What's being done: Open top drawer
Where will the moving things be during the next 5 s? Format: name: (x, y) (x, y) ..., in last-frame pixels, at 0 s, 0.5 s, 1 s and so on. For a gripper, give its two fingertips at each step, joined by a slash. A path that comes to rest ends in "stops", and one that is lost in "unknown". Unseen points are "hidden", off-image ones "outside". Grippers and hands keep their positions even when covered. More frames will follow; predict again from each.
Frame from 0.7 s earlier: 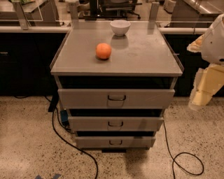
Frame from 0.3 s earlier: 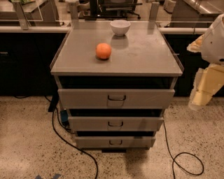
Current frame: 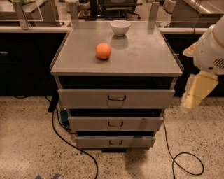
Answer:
robot gripper with yellow fingers: (183, 53)/(185, 109) (178, 59)/(176, 112) (173, 64)/(170, 115) (168, 69)/(165, 117) (162, 74)/(161, 119) (156, 79)/(151, 121) (152, 83)/(147, 122) (149, 87)/(146, 124) (147, 92)/(146, 127) (144, 90)/(142, 124) (144, 88)/(141, 122)

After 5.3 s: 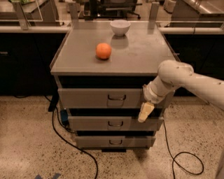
gray top drawer: (117, 97) (117, 98) (117, 98) (117, 100) (117, 106) (117, 108) (117, 109) (117, 110) (117, 113) (117, 116) (117, 116)
robot gripper with yellow fingers: (143, 86)/(140, 121) (143, 87)/(141, 121) (143, 87)/(141, 122) (144, 90)/(142, 124) (146, 97)/(144, 131) (146, 100)/(145, 135) (145, 104)/(146, 140) (146, 105)/(146, 142) (146, 110)/(147, 148) (145, 114)/(149, 152) (145, 116)/(149, 153)

